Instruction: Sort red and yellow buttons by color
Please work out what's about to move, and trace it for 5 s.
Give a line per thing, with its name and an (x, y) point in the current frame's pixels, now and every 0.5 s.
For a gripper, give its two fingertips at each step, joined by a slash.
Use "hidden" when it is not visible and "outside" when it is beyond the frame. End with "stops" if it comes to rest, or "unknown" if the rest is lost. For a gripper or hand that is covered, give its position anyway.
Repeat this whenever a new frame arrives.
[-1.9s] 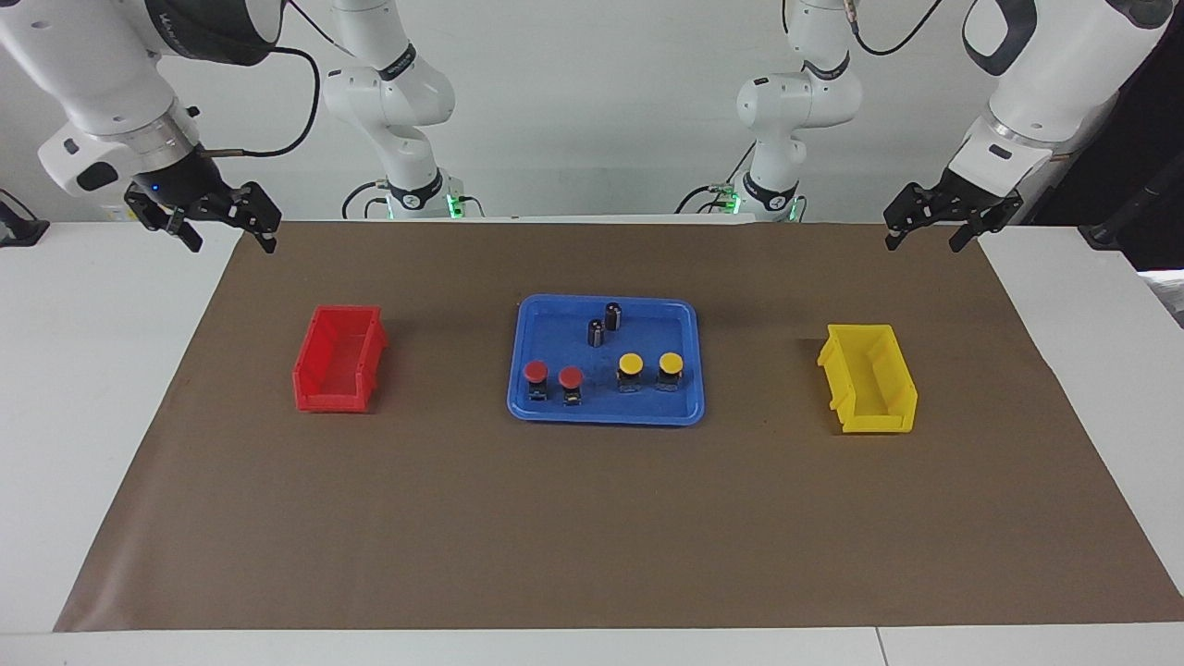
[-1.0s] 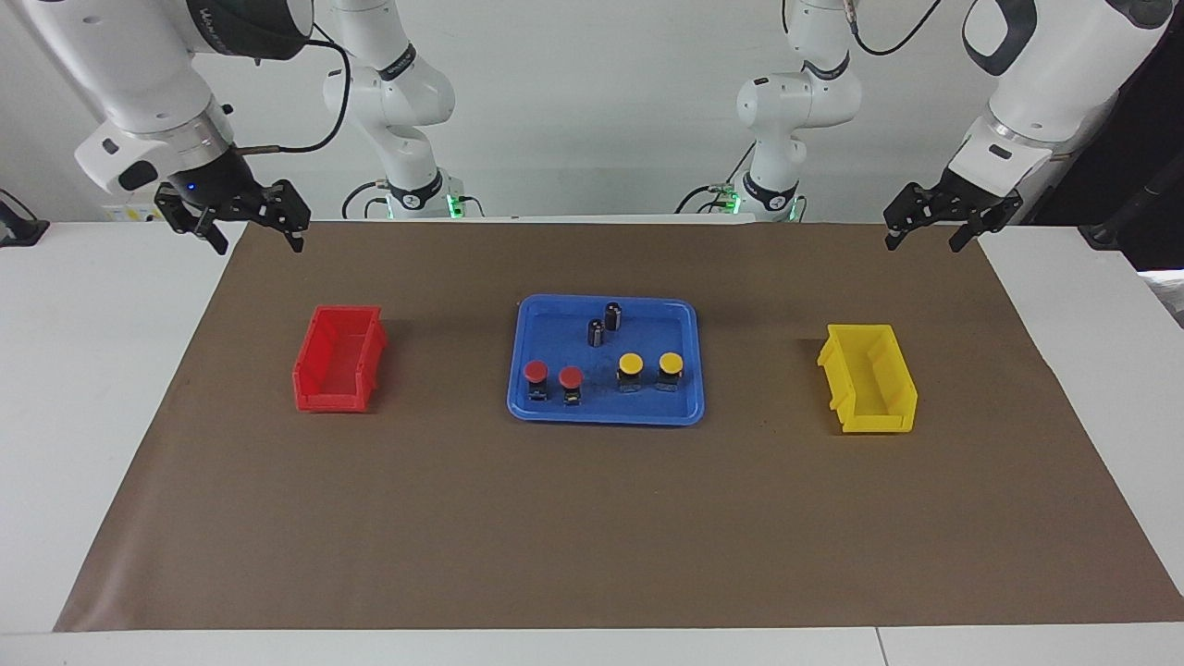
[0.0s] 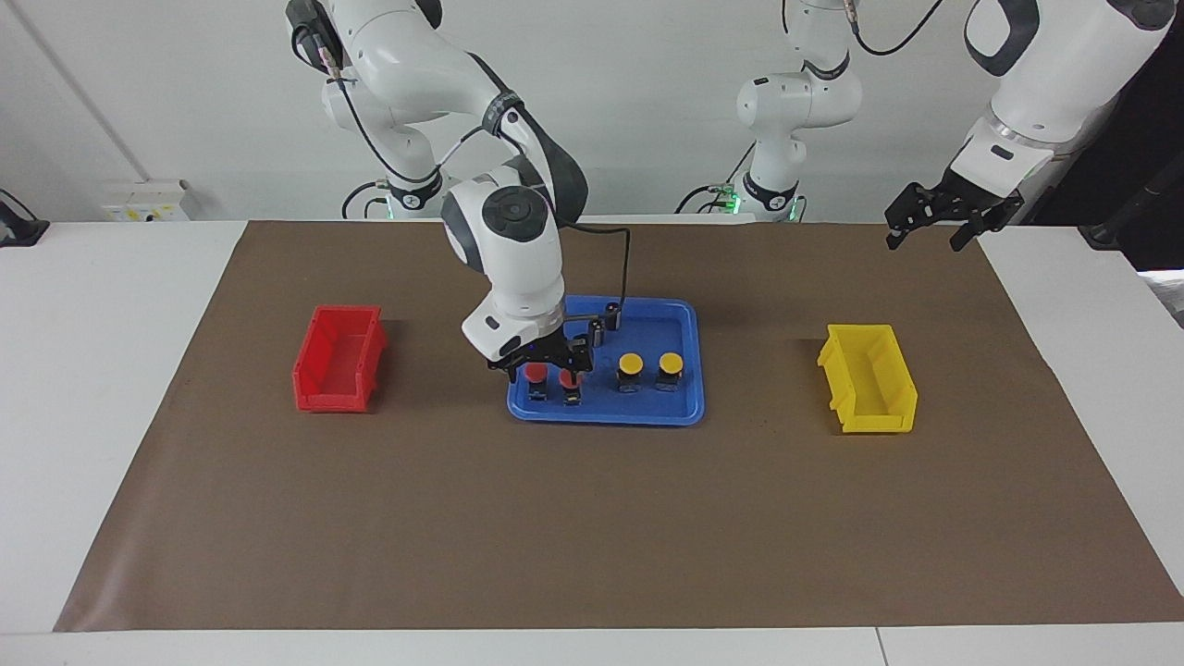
red push button: (536, 379) (536, 379) (536, 379) (536, 379) (534, 379) (526, 378) (371, 323) (323, 324) (330, 334) (337, 340) (347, 347)
robot's left gripper: (895, 245)/(955, 245) (894, 246)/(953, 246) (891, 248)/(950, 248) (895, 247)/(952, 247) (895, 247)/(953, 247) (891, 257)/(947, 254) (738, 299)/(788, 292) (666, 347)/(711, 338) (658, 355)/(701, 347) (657, 359)/(699, 351) (655, 370)/(691, 363)
robot's right gripper: (515, 380)/(570, 382) (508, 381)/(559, 383) (503, 379)/(548, 382) (504, 377)/(548, 379) (513, 379)/(548, 380) (516, 379)/(537, 380) (337, 313)/(361, 311) (305, 323)/(327, 321) (320, 334)/(341, 331) (325, 341)/(346, 339) (338, 346)/(359, 343)

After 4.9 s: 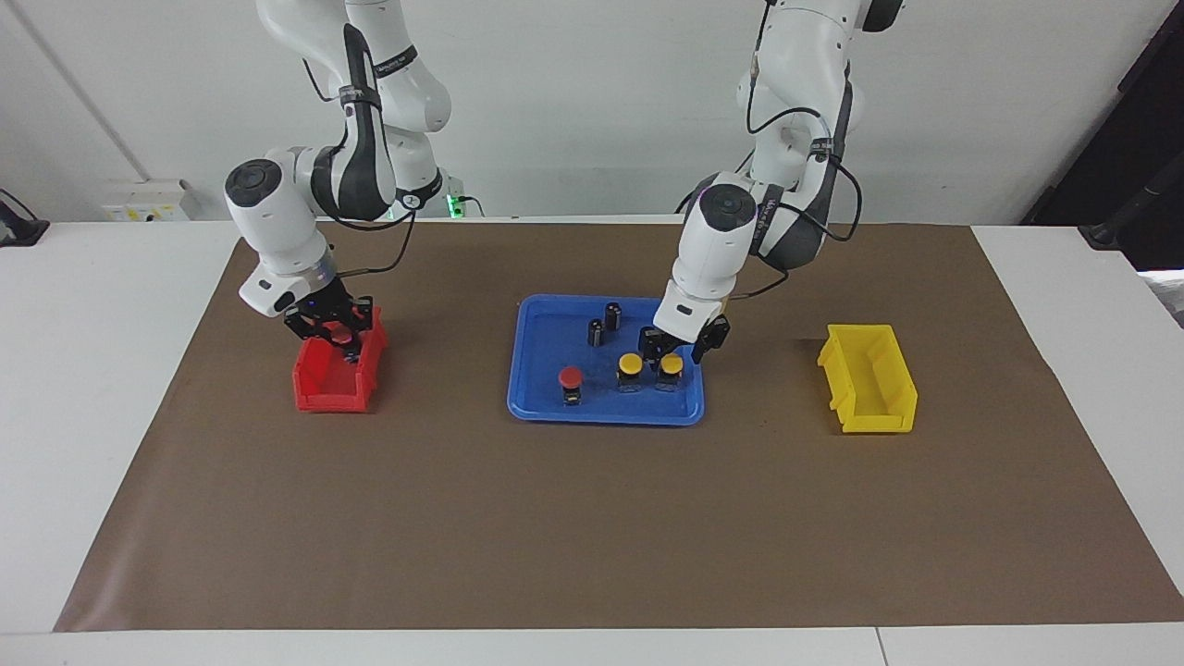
red push button: (570, 385) (570, 385) (570, 385) (570, 385) (570, 385) (570, 385) (570, 385) (571, 385) (528, 379) (341, 347) (331, 353)
yellow push button: (670, 372) (674, 371) (743, 348) (863, 351) (882, 350) (865, 360) stops
robot's left gripper: (653, 369)/(693, 362) (662, 369)/(683, 365) (735, 347)/(758, 342) (861, 346)/(884, 341) (880, 345)/(902, 341) (860, 357)/(881, 353) (851, 362)/(882, 356) (869, 340)/(905, 334) (747, 336)/(792, 327) (647, 333)/(690, 323) (614, 368)/(656, 356)
robot's right gripper: (336, 345)/(356, 342) (328, 346)/(360, 342) (313, 336)/(352, 330) (393, 337)/(435, 333) (554, 377)/(596, 375) (554, 404)/(596, 402) (552, 399)/(590, 397) (551, 392)/(585, 390) (537, 388)/(557, 387) (311, 343)/(334, 340) (316, 364)/(338, 362)

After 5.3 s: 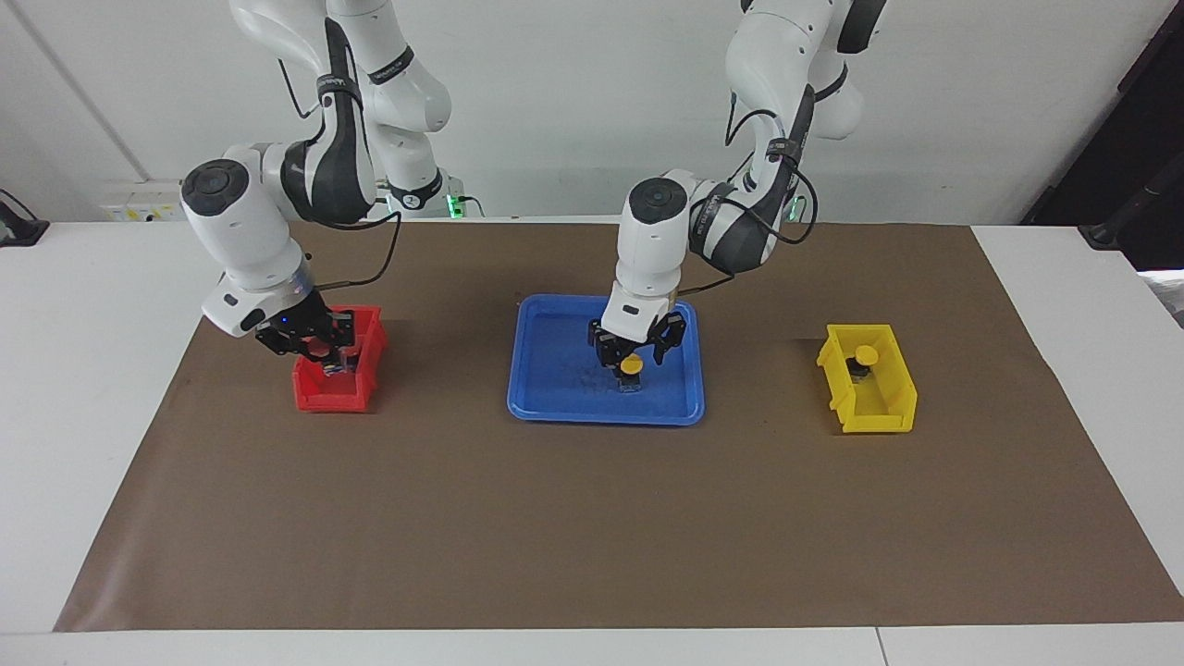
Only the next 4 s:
yellow push button: (629, 372) (629, 372) (631, 370) (698, 360) (833, 376) (894, 388) (887, 395) (880, 397) (876, 398)
robot's left gripper: (616, 375)/(654, 364) (617, 375)/(650, 365) (622, 371)/(642, 364) (685, 354)/(706, 346) (839, 373)/(863, 366) (898, 389)/(921, 384) (888, 393)/(910, 389) (874, 398)/(895, 394) (870, 393)/(903, 387)
robot's right gripper: (315, 360)/(336, 358) (311, 366)/(332, 364) (318, 374)/(338, 372) (315, 379)/(344, 375) (292, 371)/(333, 365) (233, 317)/(299, 310) (203, 266)/(275, 261) (196, 259)/(267, 256) (194, 251)/(265, 250)

